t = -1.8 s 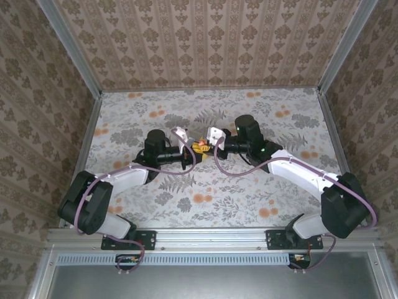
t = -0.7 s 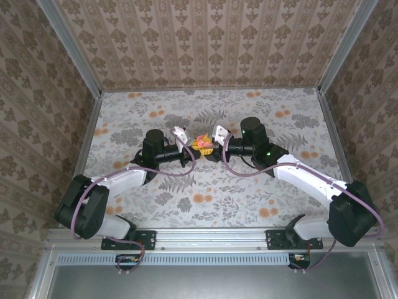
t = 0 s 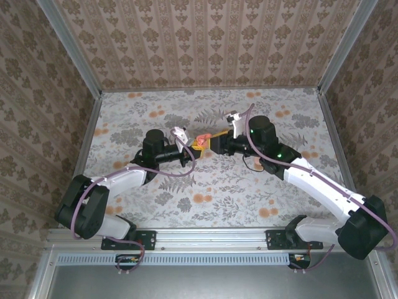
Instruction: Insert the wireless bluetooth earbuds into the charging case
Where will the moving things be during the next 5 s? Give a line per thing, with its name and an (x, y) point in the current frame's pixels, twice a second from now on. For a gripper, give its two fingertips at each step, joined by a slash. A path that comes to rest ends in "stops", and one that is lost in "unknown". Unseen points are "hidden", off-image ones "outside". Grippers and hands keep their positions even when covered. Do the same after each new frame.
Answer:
robot's right gripper: (207, 141)/(213, 138) (203, 136)/(209, 137) (200, 138)/(206, 139) (199, 138)/(204, 139) (200, 141)/(204, 142) (201, 142)/(204, 143) (201, 143)/(204, 144) (201, 144)/(204, 146) (198, 143)/(203, 146) (201, 144)/(207, 147) (204, 140)/(211, 141)

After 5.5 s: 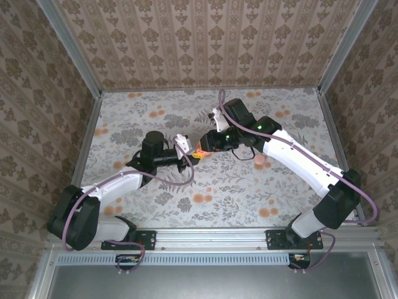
robot's right gripper: (201, 146)/(207, 146) (201, 148)/(206, 148) (201, 149)/(206, 148) (200, 148)/(204, 148) (199, 149)/(203, 150) (199, 149)/(201, 150) (197, 147)/(201, 150) (197, 142)/(202, 146) (199, 143)/(206, 146) (215, 142)/(222, 138) (215, 155)/(218, 144)

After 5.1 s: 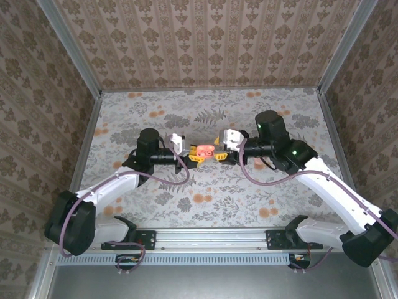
robot's right gripper: (214, 155)/(215, 144) (208, 158)/(206, 149) (205, 160)/(203, 152) (203, 158)/(201, 151) (202, 158)/(201, 154) (200, 157)/(200, 152) (198, 156)/(200, 150) (199, 151)/(203, 140) (209, 152)/(213, 142) (209, 160)/(210, 151) (209, 160)/(210, 150)

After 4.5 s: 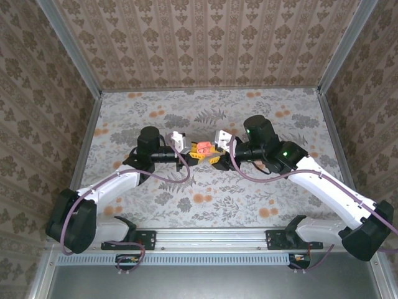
robot's right gripper: (209, 160)/(210, 151) (209, 159)/(210, 150) (207, 156)/(206, 147) (206, 156)/(205, 150) (203, 157)/(203, 152) (203, 156)/(202, 154) (211, 156)/(211, 144) (211, 159)/(210, 137) (206, 159)/(205, 142) (215, 163)/(214, 148) (210, 155)/(210, 141)

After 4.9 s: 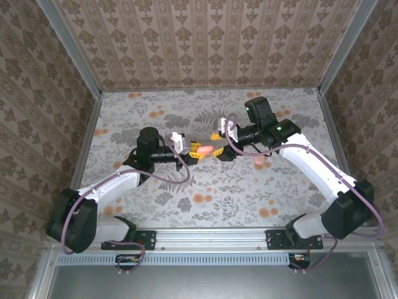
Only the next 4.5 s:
pink charging case: (205, 150) (207, 151) (209, 151) (216, 160) (219, 166) (222, 171) stops
robot's left gripper: (204, 151)/(204, 155) (204, 151)/(204, 155) (202, 143)/(204, 158) (174, 132)/(188, 144) (152, 132)/(169, 137) (149, 134)/(167, 138) (127, 137)/(148, 136) (116, 153)/(138, 151) (115, 145)/(137, 143) (117, 144)/(139, 142)
robot's right gripper: (212, 154)/(212, 139) (207, 153)/(206, 146) (209, 153)/(209, 148) (218, 161)/(218, 158) (218, 169)/(219, 167) (222, 170)/(226, 167) (234, 153)/(242, 148) (254, 145)/(274, 140) (260, 145)/(281, 142) (262, 141)/(282, 139)

